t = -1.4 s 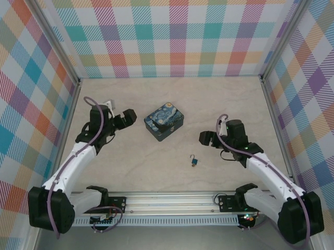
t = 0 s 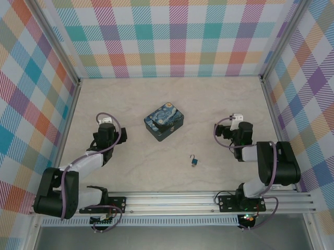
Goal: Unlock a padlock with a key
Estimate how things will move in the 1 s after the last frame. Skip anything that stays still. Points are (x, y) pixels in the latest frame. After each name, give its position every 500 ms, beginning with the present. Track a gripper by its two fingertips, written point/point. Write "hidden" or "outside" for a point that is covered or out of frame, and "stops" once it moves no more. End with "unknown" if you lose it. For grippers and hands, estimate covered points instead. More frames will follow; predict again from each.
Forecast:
robot's left gripper: (101, 131)/(120, 129) (108, 123)/(126, 123) (106, 122)/(123, 121)

